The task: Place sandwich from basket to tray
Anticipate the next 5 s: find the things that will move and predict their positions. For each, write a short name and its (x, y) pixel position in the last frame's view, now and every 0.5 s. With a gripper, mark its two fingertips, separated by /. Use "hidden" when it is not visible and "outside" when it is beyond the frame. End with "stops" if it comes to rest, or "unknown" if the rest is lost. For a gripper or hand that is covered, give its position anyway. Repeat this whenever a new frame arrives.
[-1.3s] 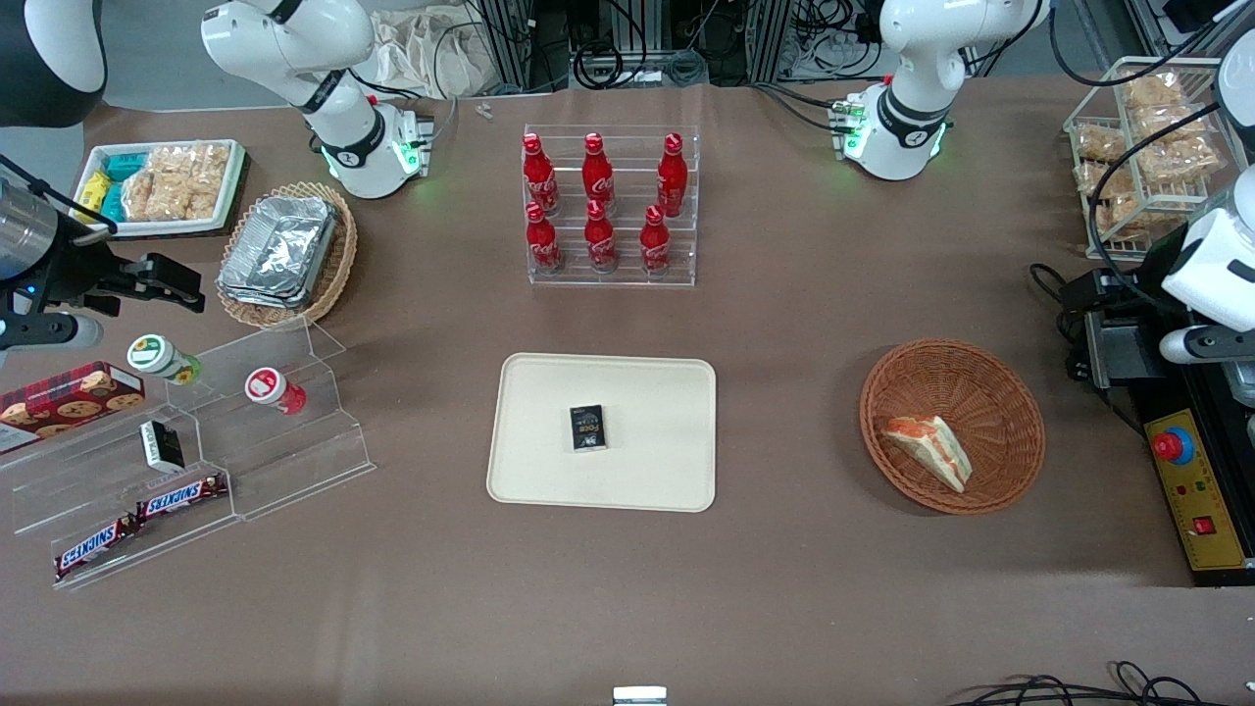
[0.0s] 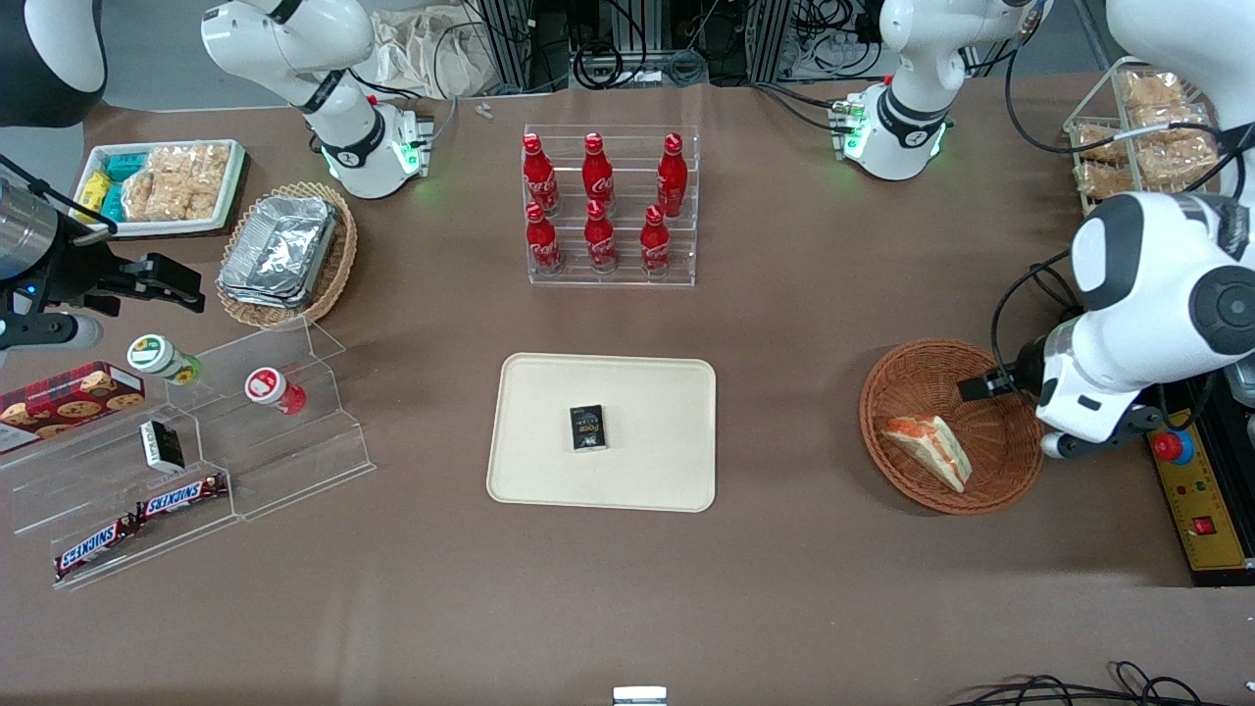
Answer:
triangular sandwich: (931, 449) (931, 449) (931, 449) (935, 443) (963, 398) (949, 357) (812, 353) (742, 387) (682, 416) stops
gripper: (968, 397)/(1025, 377) (931, 439)/(975, 409) (917, 459)/(955, 427) (918, 456)/(946, 433) (970, 410)/(979, 403) (948, 349)/(958, 343) (810, 324)/(821, 323) (709, 374)/(719, 375) (680, 396)/(689, 397) (680, 400)/(691, 401) (667, 397)/(715, 397)

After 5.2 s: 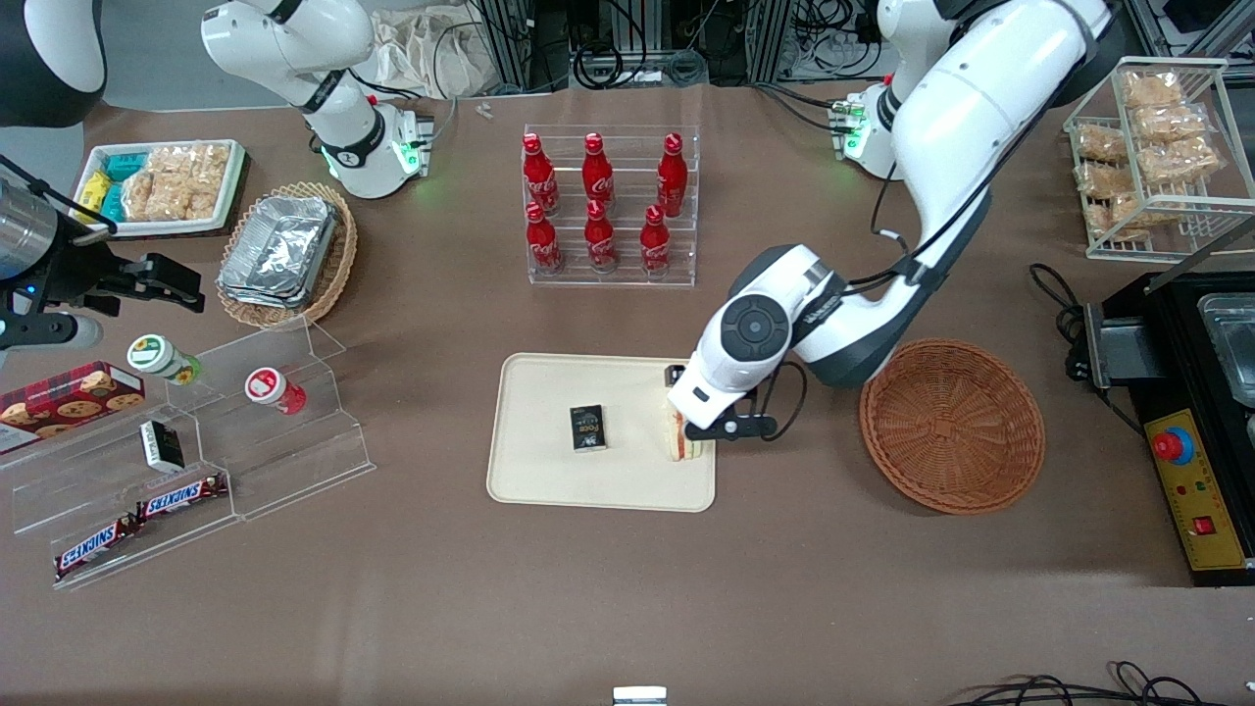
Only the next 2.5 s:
gripper: (682, 390)/(737, 386) (774, 357)/(837, 357) (918, 310)/(993, 314) (981, 310)/(1059, 307) (1019, 322)/(1096, 314) (1017, 310)/(1091, 301)

